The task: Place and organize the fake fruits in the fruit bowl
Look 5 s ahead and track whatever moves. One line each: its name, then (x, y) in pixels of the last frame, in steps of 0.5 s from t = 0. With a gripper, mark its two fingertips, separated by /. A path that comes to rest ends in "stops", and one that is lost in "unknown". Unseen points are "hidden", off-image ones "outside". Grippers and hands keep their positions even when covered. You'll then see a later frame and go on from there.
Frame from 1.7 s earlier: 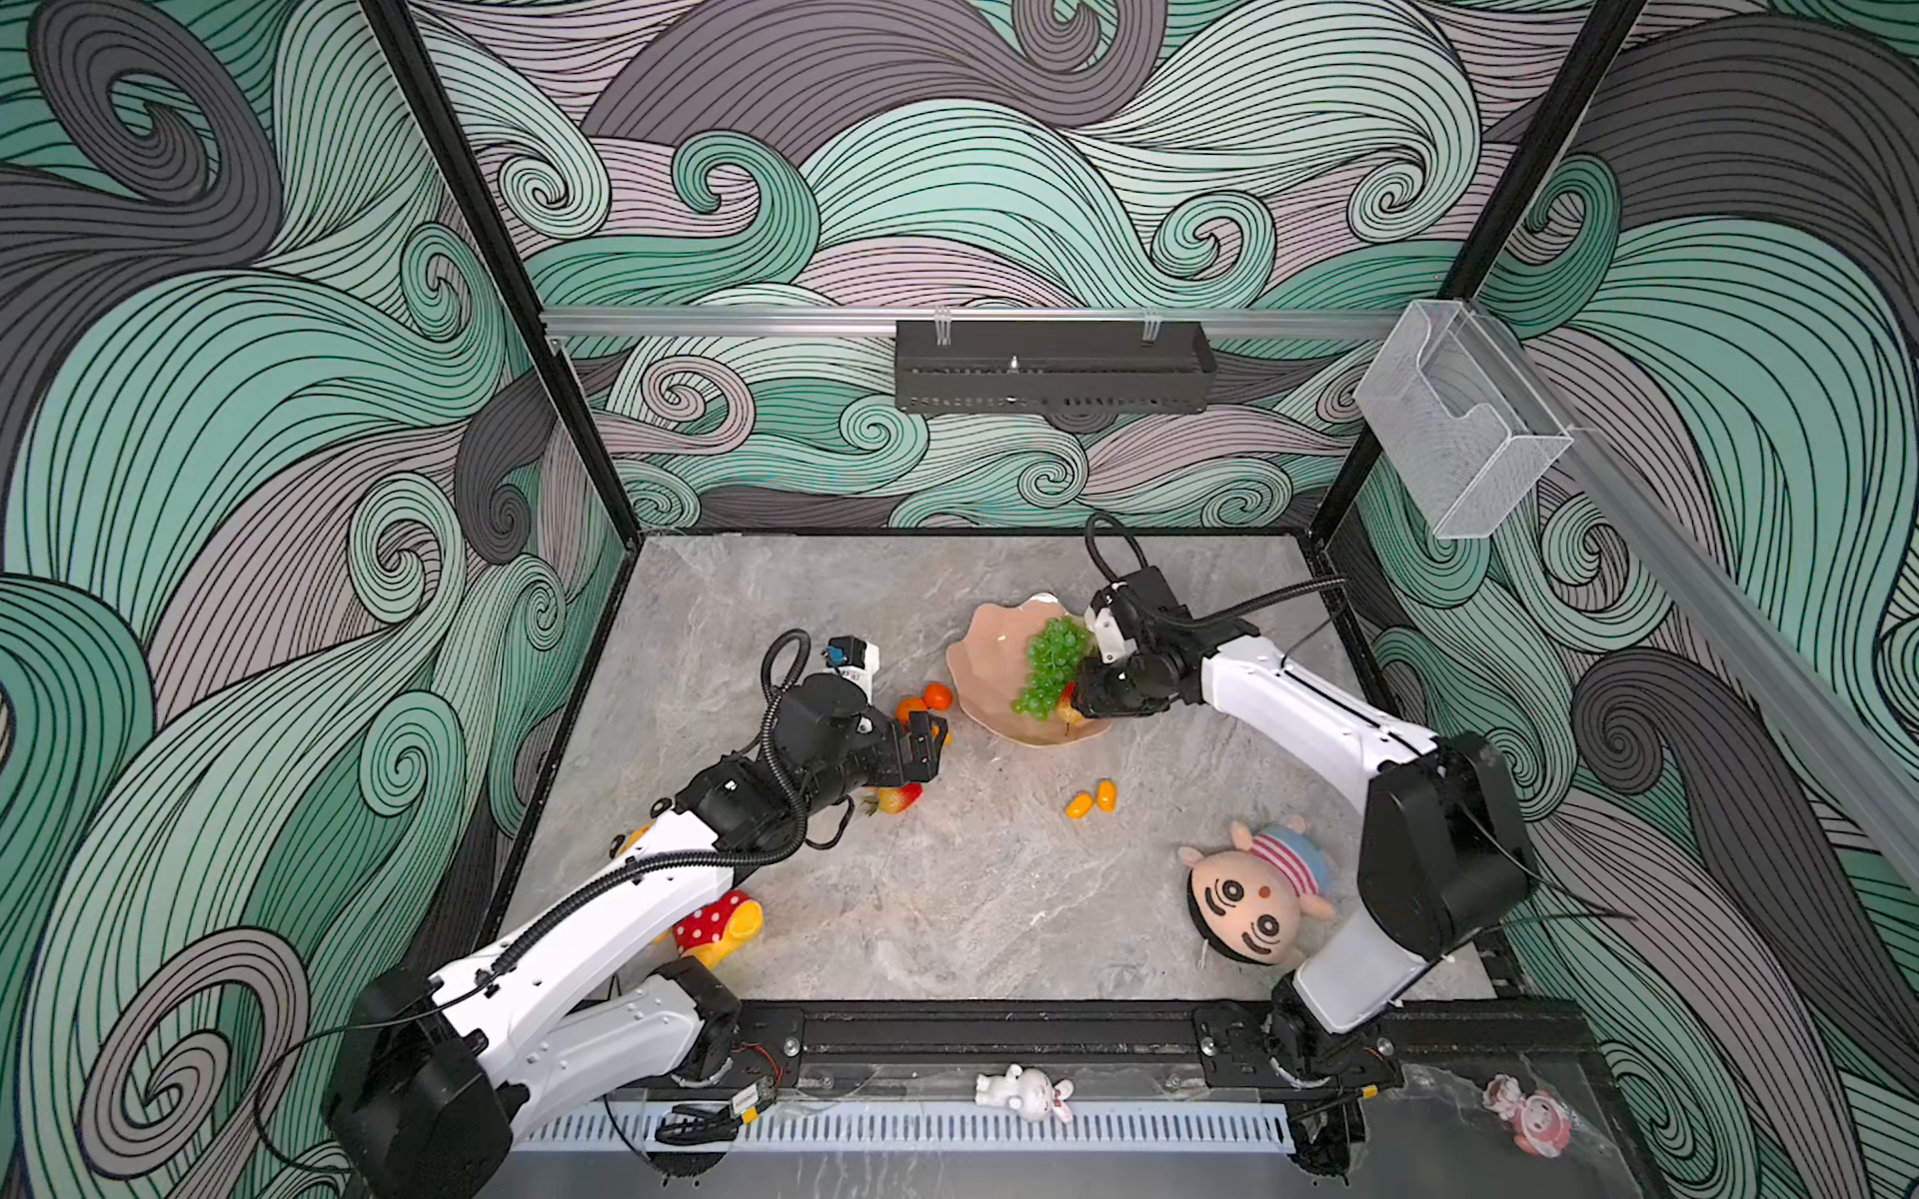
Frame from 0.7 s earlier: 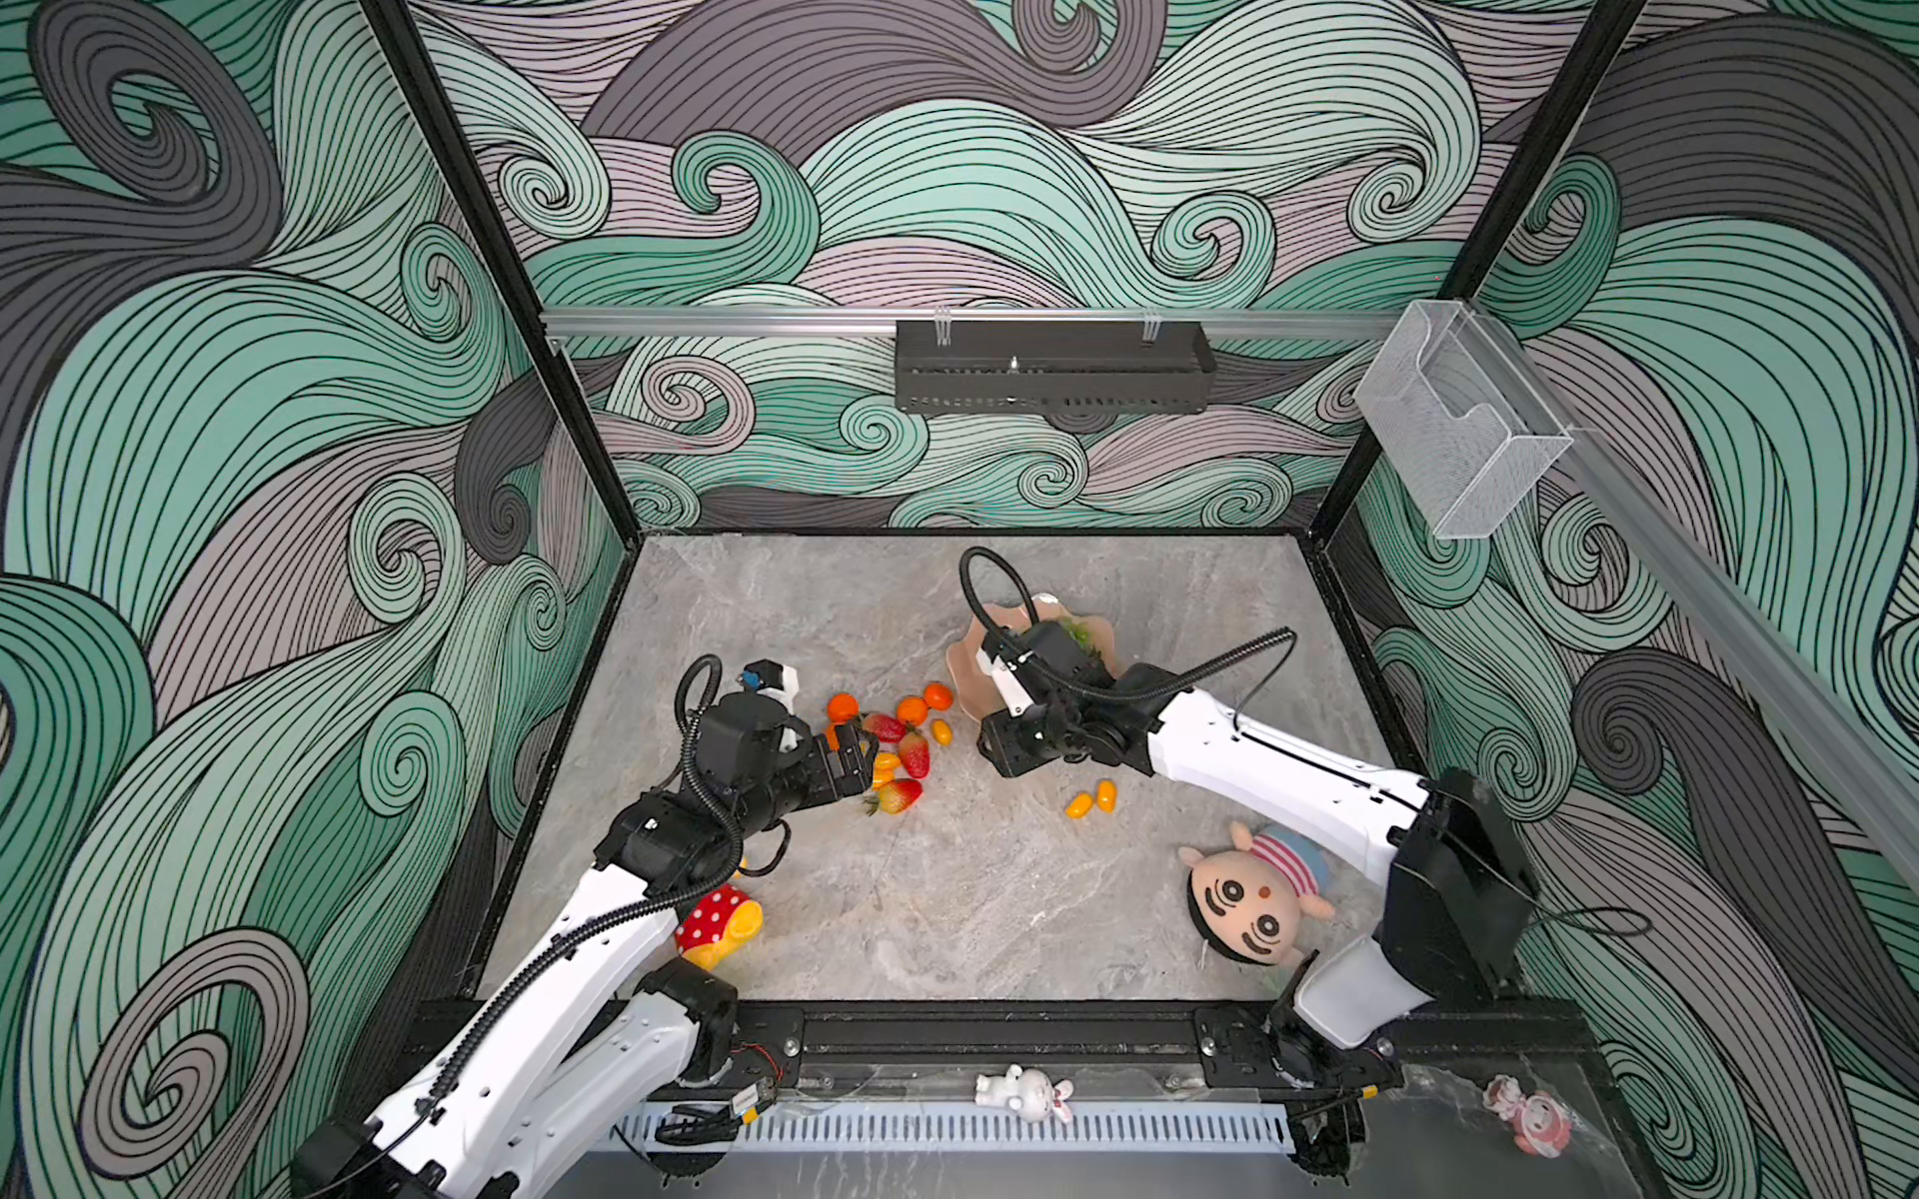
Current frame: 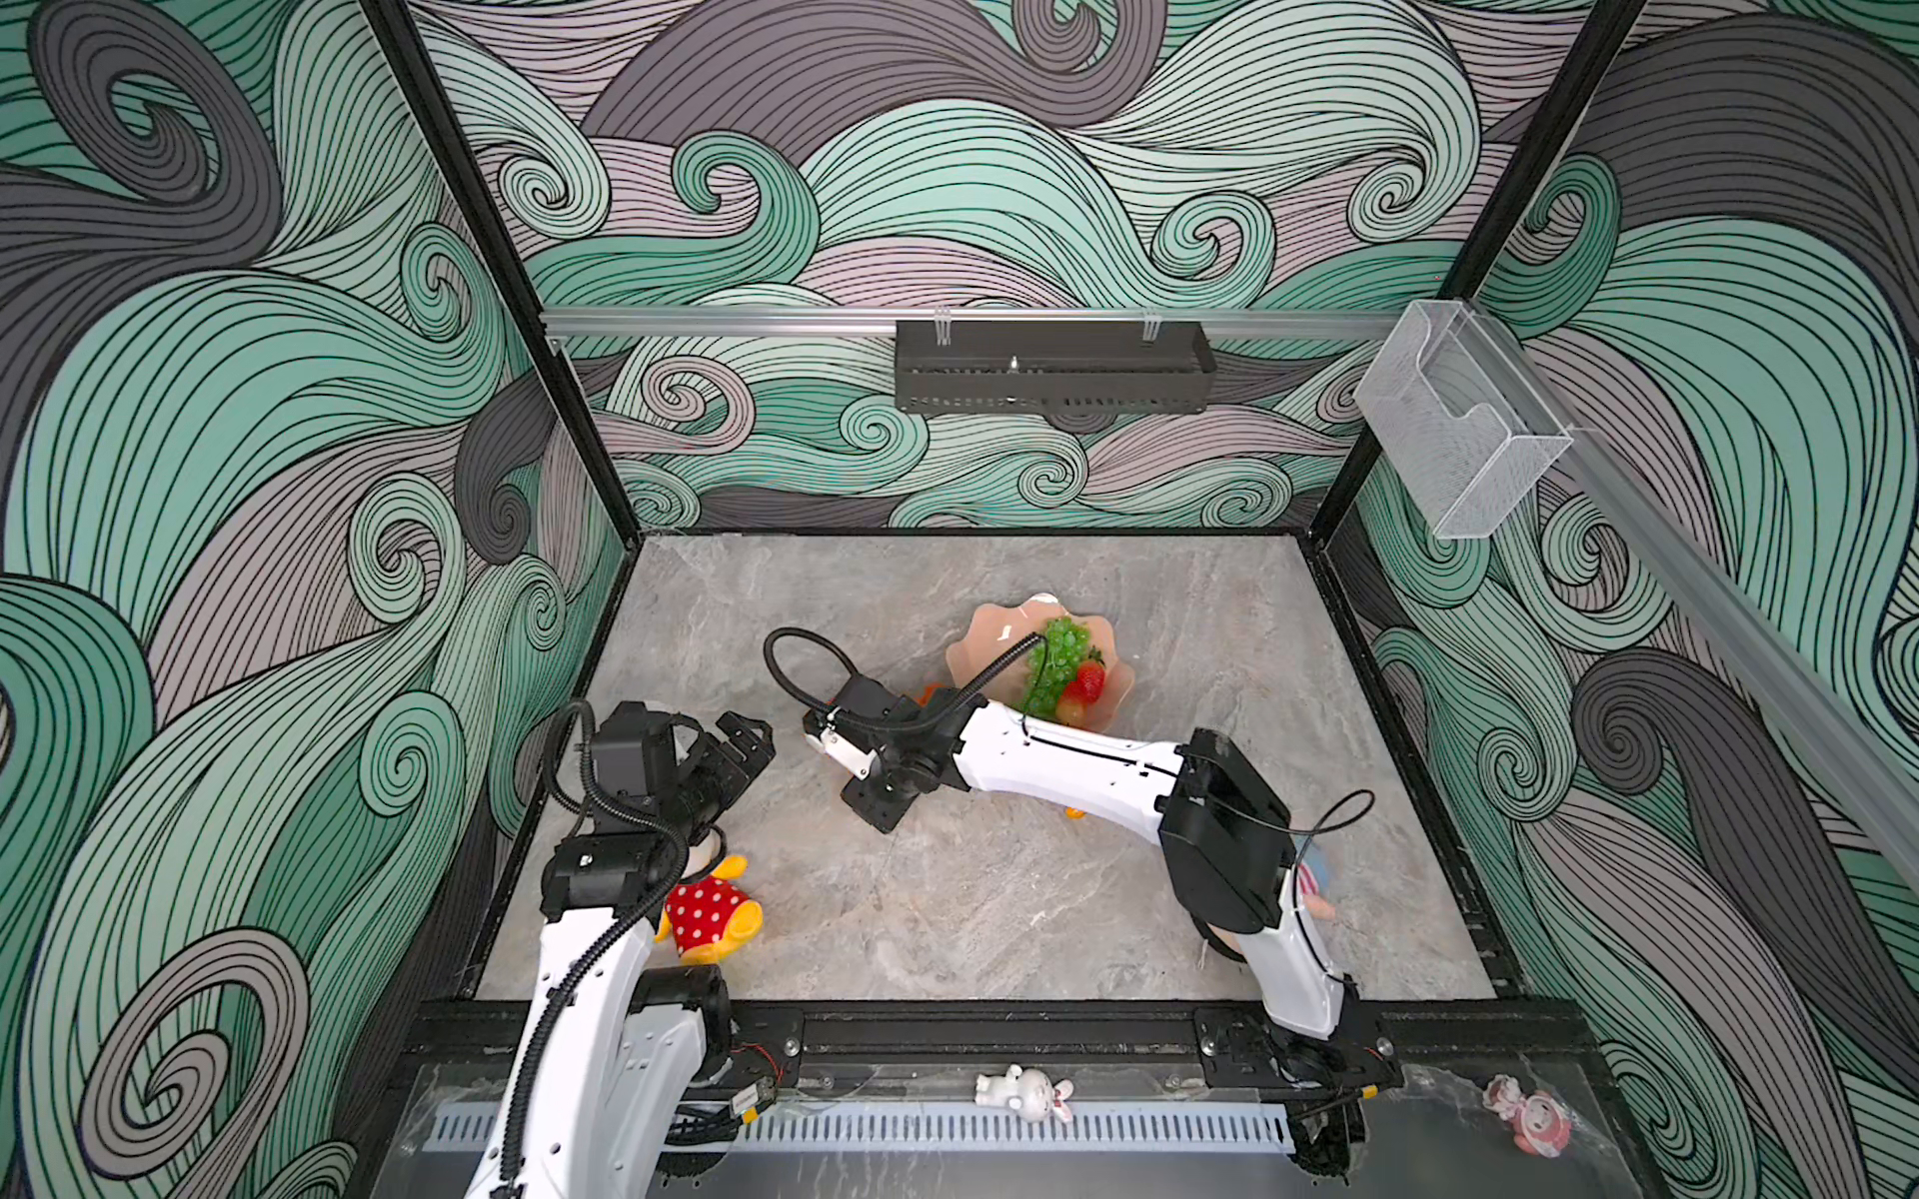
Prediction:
red-yellow strawberry: hidden hidden (893, 797) (896, 797) (901, 797) (915, 799) (951, 797) (1043, 746) (1081, 713) (1099, 691) (1095, 692)
robot's left gripper: (721, 785)/(768, 726) (701, 810)/(738, 741) (701, 809)/(740, 742) (700, 808)/(741, 742) (701, 808)/(742, 742) (712, 798)/(755, 737) (755, 777)/(808, 734) (827, 759)/(890, 739) (906, 743)/(974, 745) (958, 734)/(1030, 754) (954, 733)/(1027, 752)
robot's right gripper: (861, 810)/(880, 785) (853, 807)/(869, 778) (862, 808)/(875, 780) (868, 808)/(877, 789) (873, 803)/(877, 794) (875, 793)/(875, 792) (921, 780)/(921, 780) (1019, 718)/(1019, 717) (1071, 666)/(1071, 666) (1082, 660)/(1083, 660) (1061, 669)/(1083, 660)

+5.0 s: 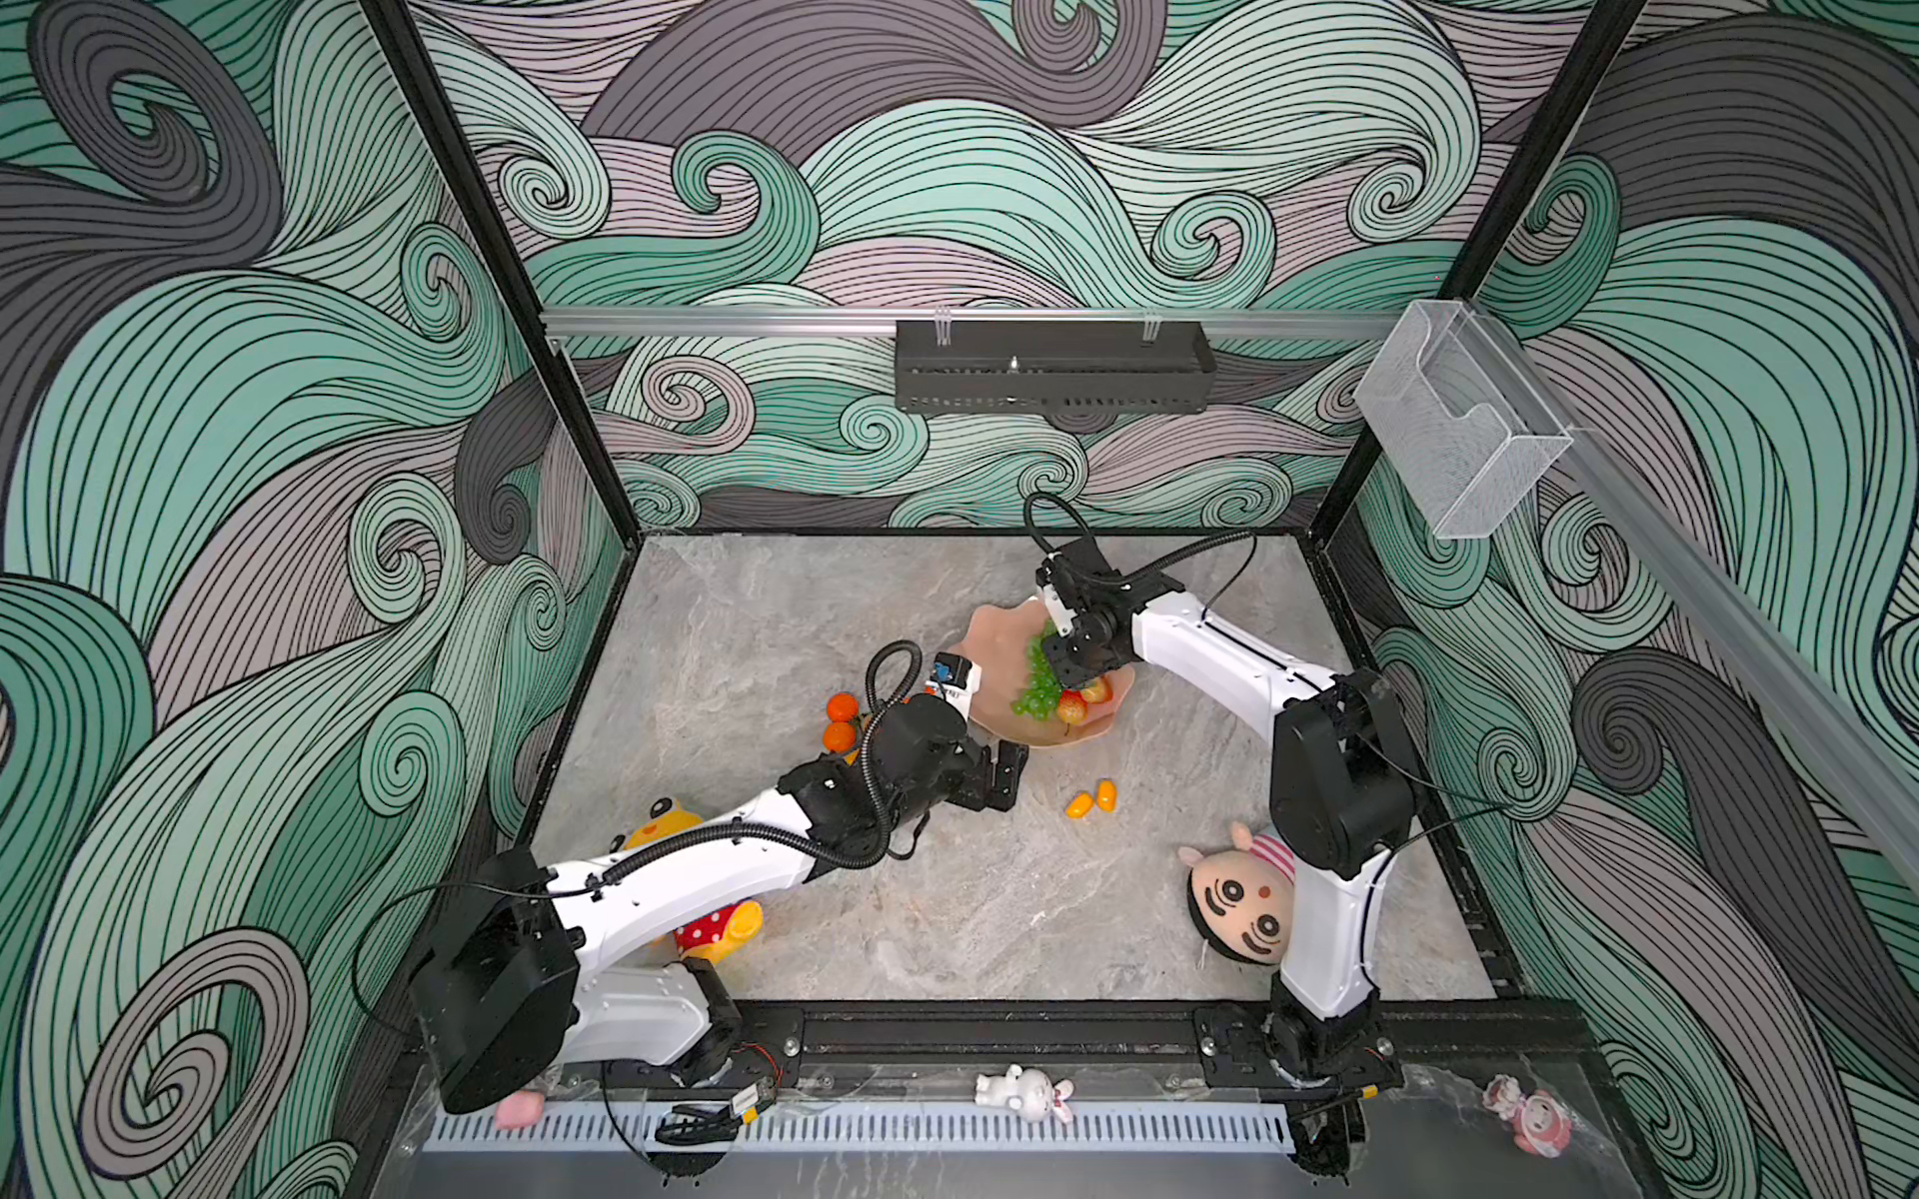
robot's left gripper: (954, 733)/(1026, 752) (906, 744)/(981, 757) (821, 775)/(898, 775) (779, 774)/(851, 751) (761, 782)/(820, 742) (762, 780)/(811, 732) (768, 776)/(815, 728) (770, 775)/(816, 727) (770, 775)/(817, 728) (775, 773)/(821, 729) (803, 778)/(852, 740)
robot's right gripper: (1060, 669)/(1084, 659) (1060, 663)/(1092, 651) (995, 743)/(1026, 724) (952, 775)/(981, 753) (912, 770)/(939, 747) (899, 753)/(926, 734) (895, 734)/(921, 720) (896, 735)/(919, 724) (903, 737)/(912, 732) (913, 738)/(913, 737) (946, 736)/(946, 735)

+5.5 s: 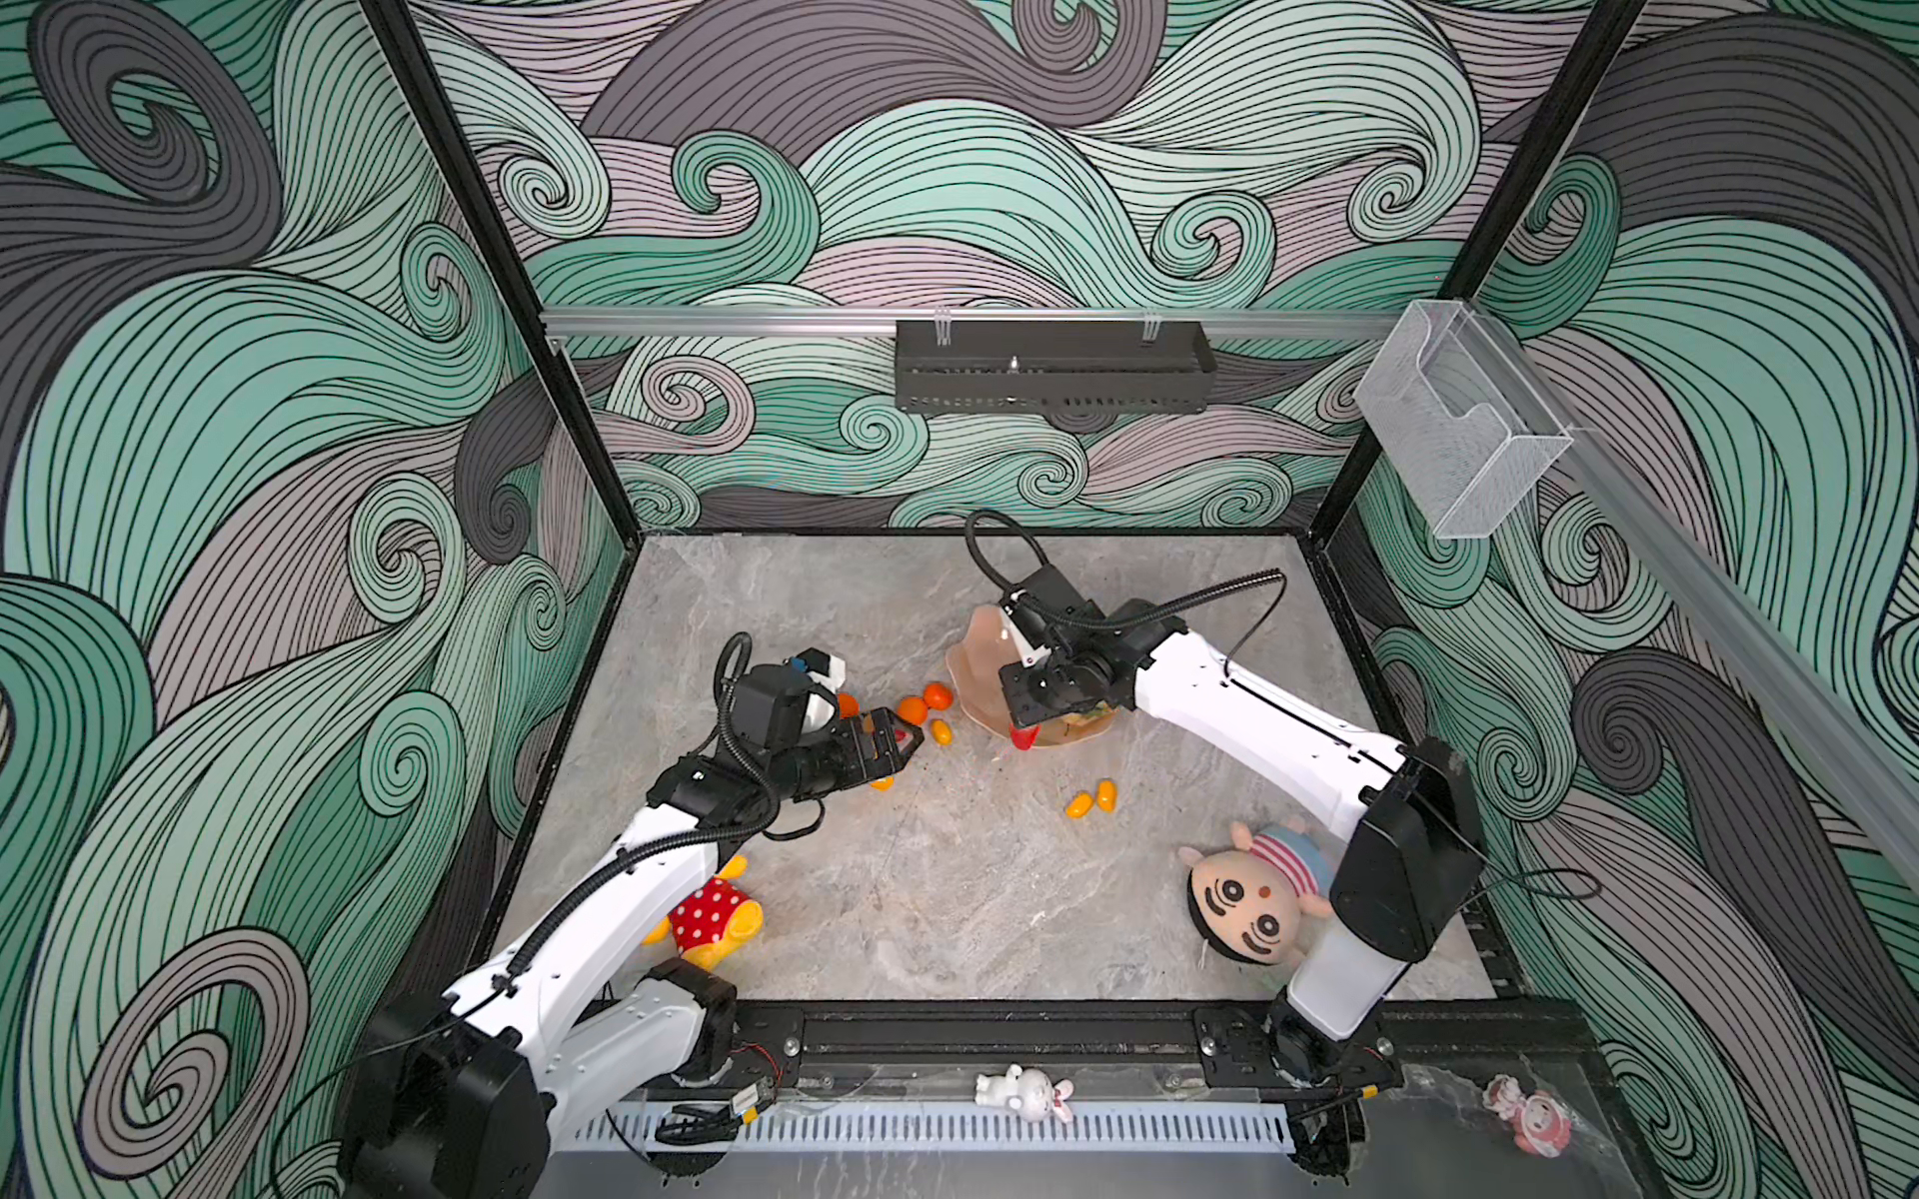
robot's left gripper: (865, 757)/(923, 736) (908, 745)/(970, 734) (910, 747)/(973, 738) (910, 747)/(973, 739) (906, 746)/(970, 737) (862, 726)/(931, 714) (782, 730)/(843, 695) (748, 745)/(800, 698) stops
robot's right gripper: (1023, 699)/(1024, 699) (1072, 677)/(1073, 677) (1065, 691)/(1065, 690) (1057, 698)/(1058, 698) (1019, 693)/(1035, 690) (991, 689)/(1010, 685) (895, 698)/(914, 689) (853, 713)/(870, 701) stops

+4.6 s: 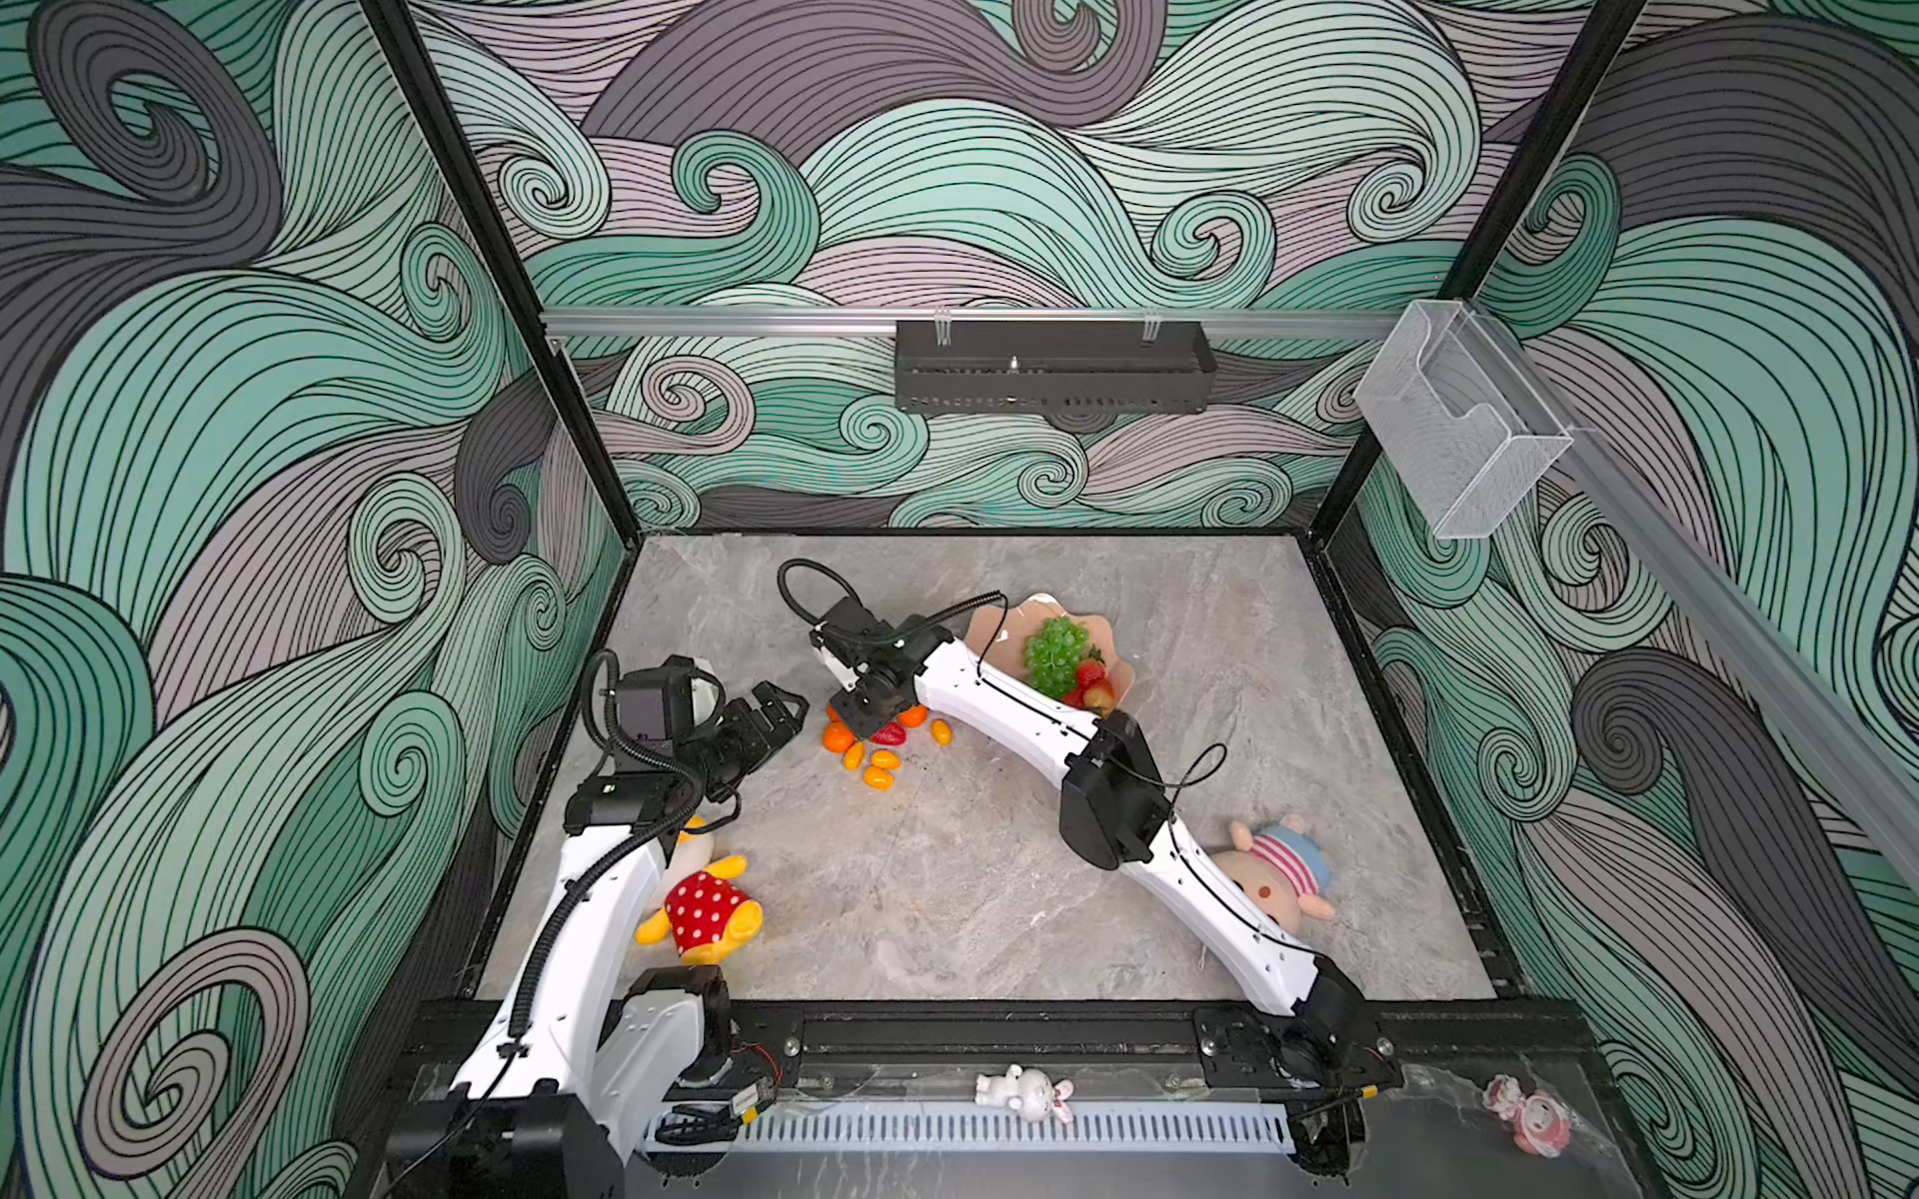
red strawberry: (884, 731) (890, 738) (893, 740) (893, 725) (960, 717) (1027, 709) stops
robot's left gripper: (756, 750)/(805, 703) (757, 750)/(806, 703) (758, 750)/(807, 704) (769, 750)/(818, 707) (822, 754)/(876, 723) (891, 736)/(952, 717) (952, 727)/(1017, 717) (954, 730)/(1019, 721) (941, 726)/(1008, 719) (903, 750)/(972, 747) (950, 795)/(1020, 808)
robot's right gripper: (855, 720)/(872, 706) (861, 727)/(874, 717) (866, 723)/(869, 721) (869, 697)/(870, 697) (911, 695)/(911, 695) (1010, 673)/(1010, 673) (1036, 674)/(1036, 673) (1040, 685)/(1040, 685) (1030, 684)/(1041, 679) (1052, 683)/(1077, 677) (1107, 783)/(1136, 781)

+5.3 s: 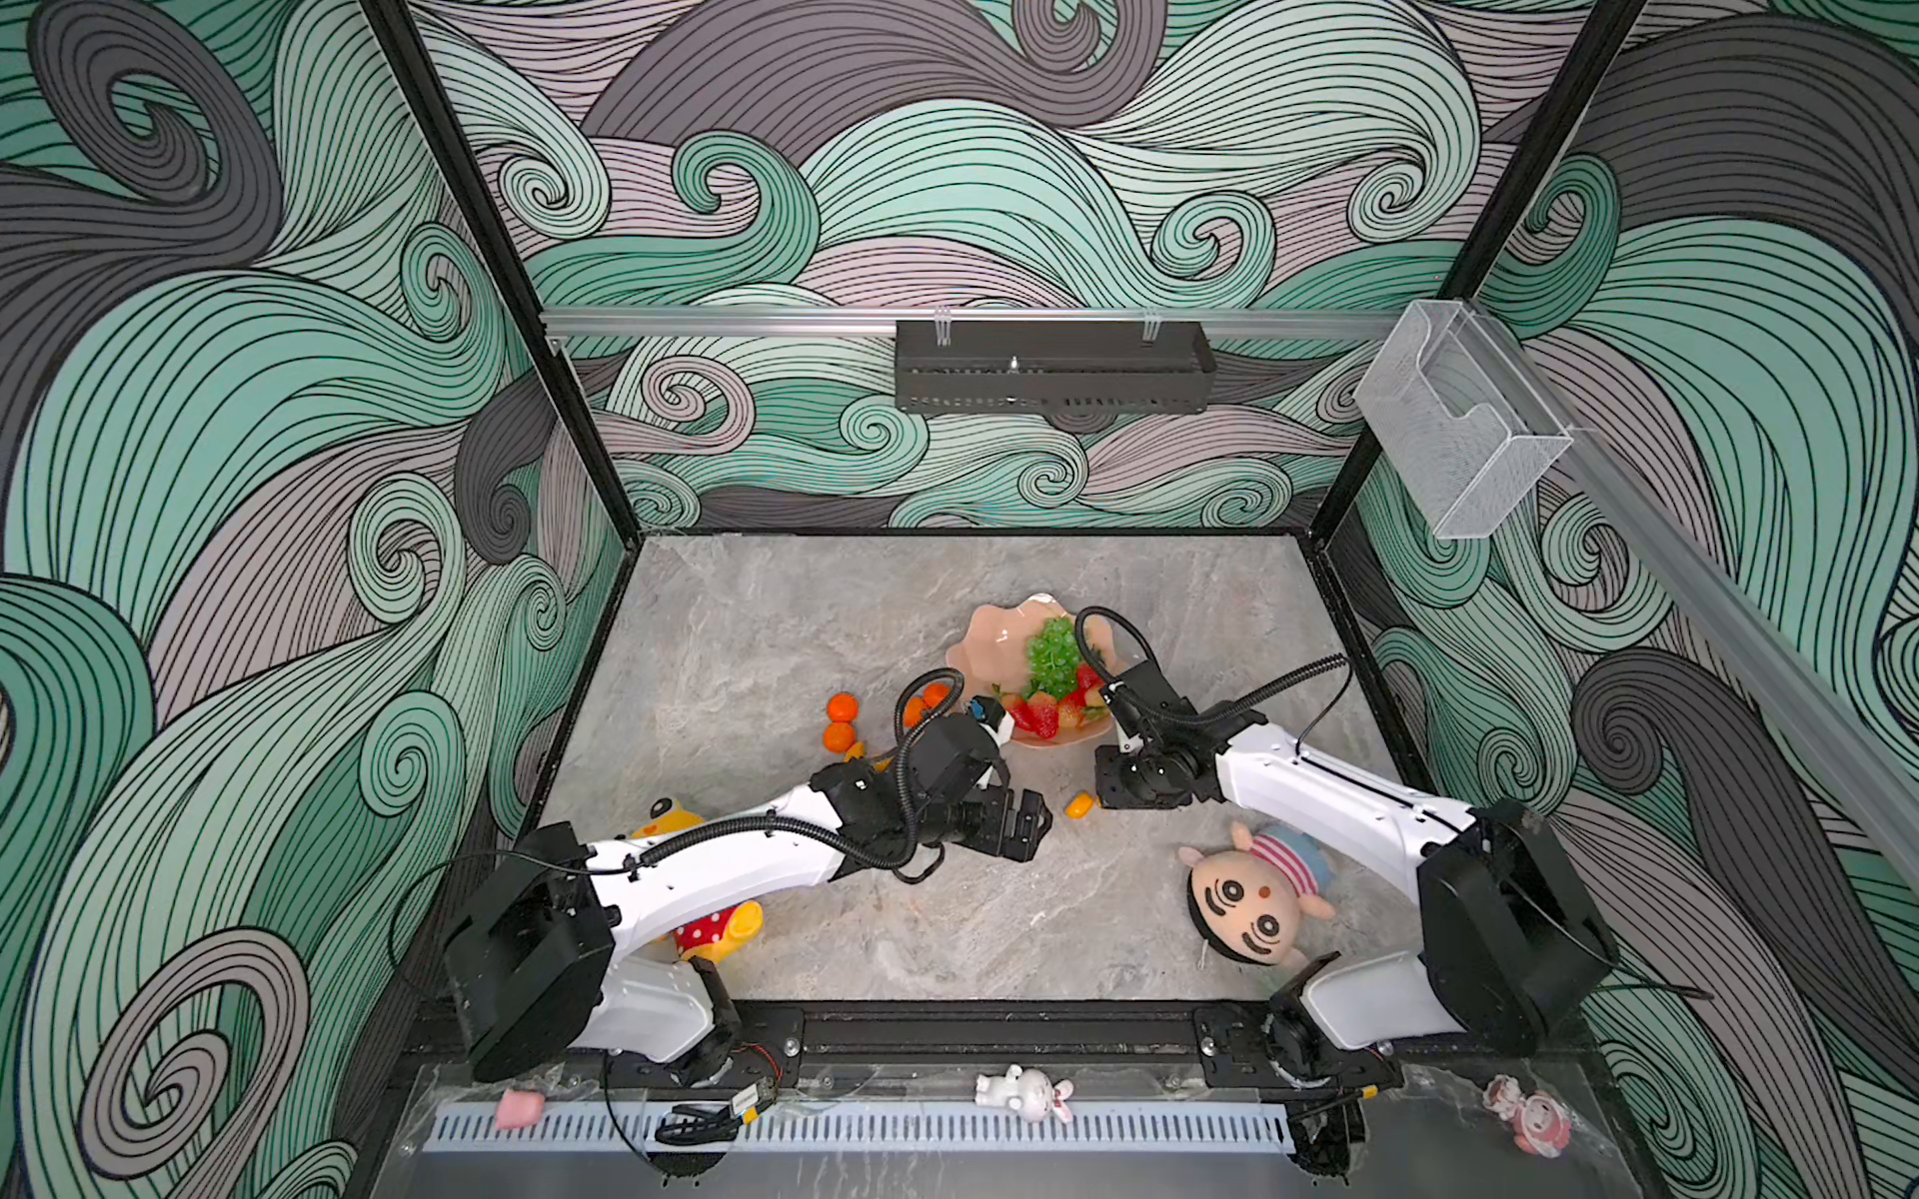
robot's left gripper: (978, 800)/(1049, 820) (976, 795)/(1047, 817) (973, 794)/(1045, 815) (951, 762)/(1025, 779) (901, 707)/(970, 702) (920, 681)/(984, 668) (931, 690)/(993, 677) (930, 694)/(993, 682) (934, 714)/(1001, 713) (948, 787)/(1018, 802) (944, 777)/(1015, 789)
robot's right gripper: (1098, 789)/(1128, 790) (1094, 794)/(1121, 795) (1099, 799)/(1116, 800) (1108, 777)/(1122, 777) (1082, 707)/(1095, 707) (1056, 676)/(1068, 675) (1061, 674)/(1077, 672) (1062, 676)/(1082, 673) (1082, 676)/(1104, 675) (1086, 785)/(1113, 786) (1071, 785)/(1102, 790)

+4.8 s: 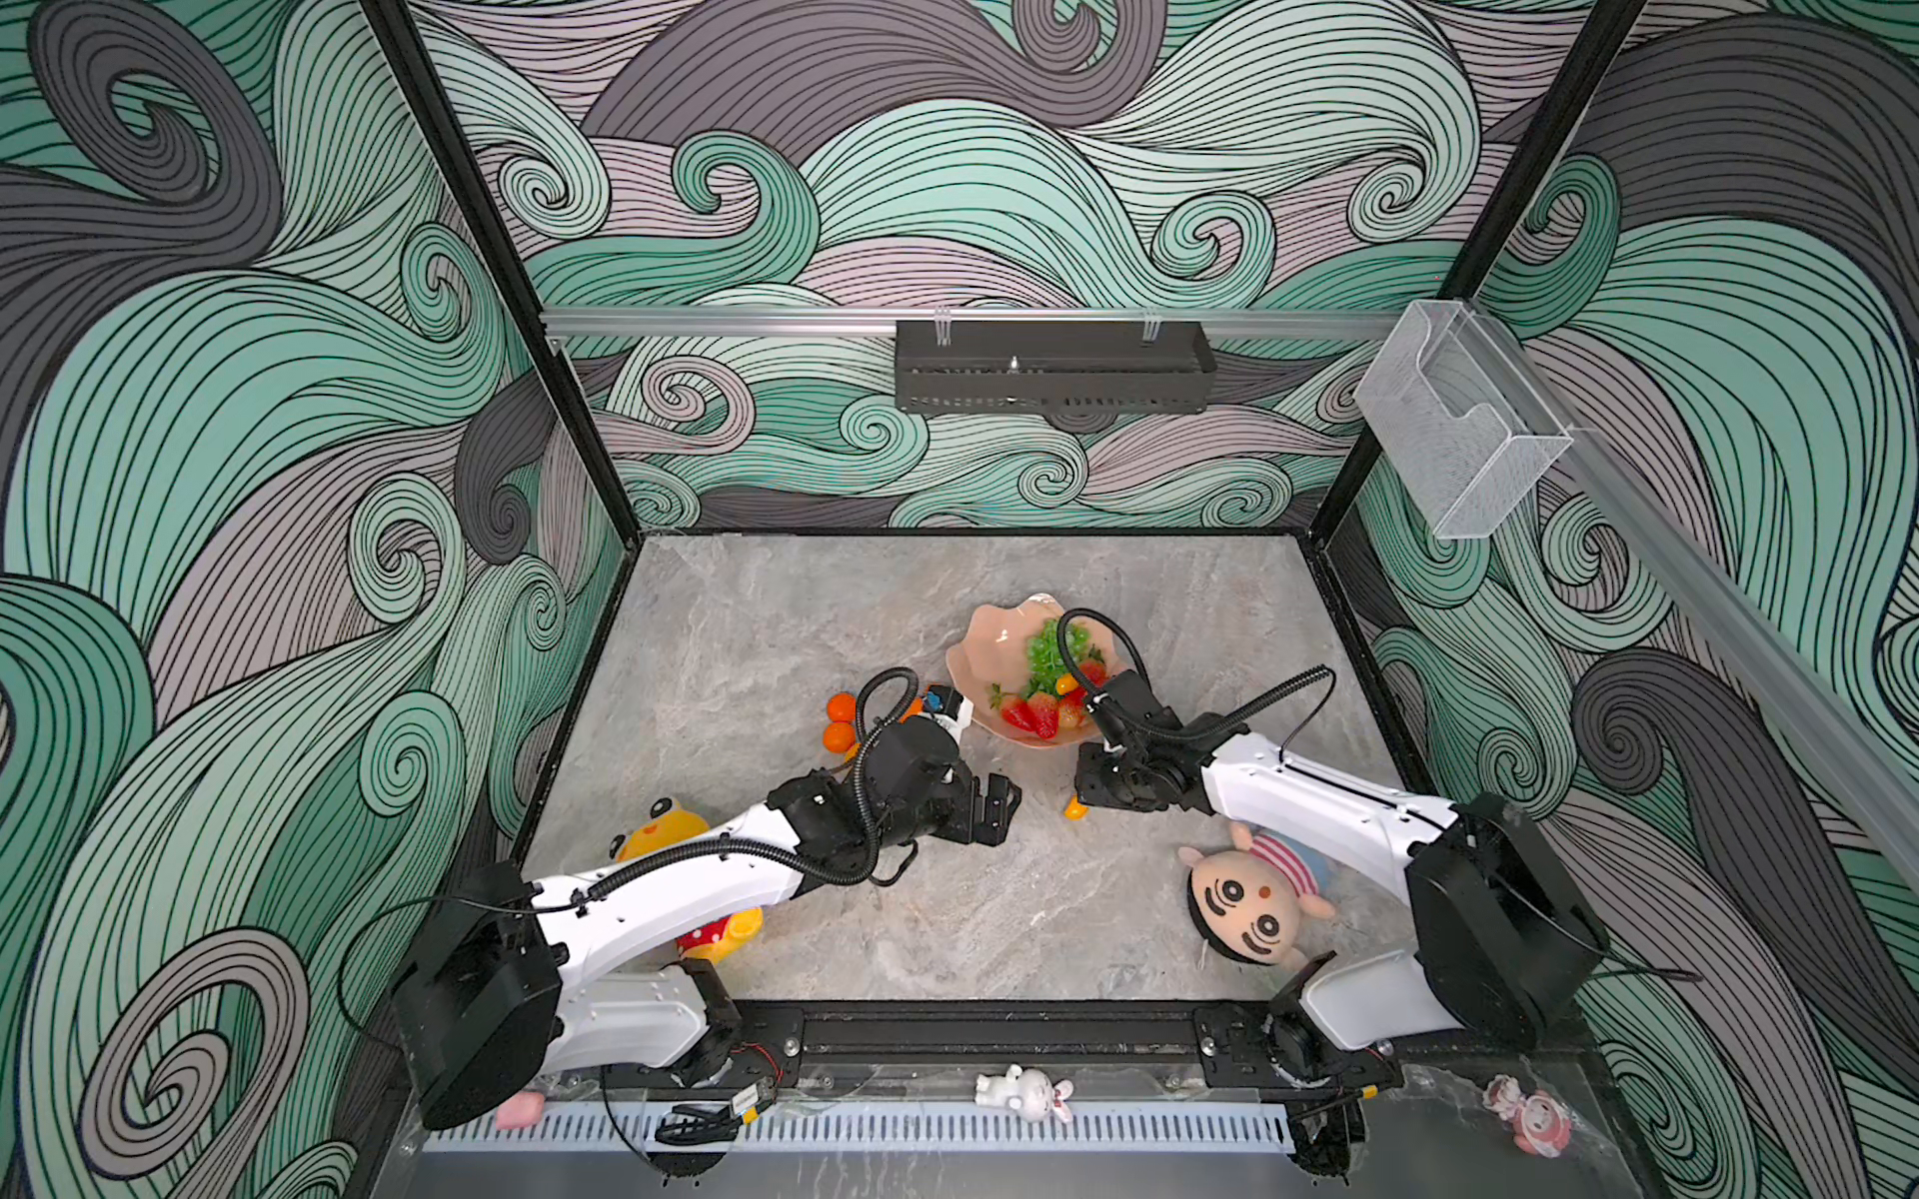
small orange kumquat: (1076, 806) hidden hidden hidden hidden hidden hidden hidden hidden (1043, 674) hidden
robot's left gripper: (948, 780)/(1019, 794) (943, 777)/(1015, 788) (944, 782)/(1016, 793) (945, 780)/(1016, 791) (933, 727)/(1003, 726) (937, 705)/(1003, 698) (933, 704)/(999, 695) (931, 704)/(996, 695) (931, 703)/(996, 694) (913, 698)/(980, 688) (821, 718)/(887, 696)
robot's right gripper: (1076, 783)/(1107, 787) (1066, 794)/(1096, 798) (1062, 801)/(1084, 804) (1076, 786)/(1093, 788) (1097, 714)/(1116, 715) (1053, 667)/(1069, 665) (1040, 660)/(1054, 657) (1038, 670)/(1056, 666) (1038, 669)/(1061, 664) (1041, 641)/(1067, 635) (951, 684)/(976, 673)

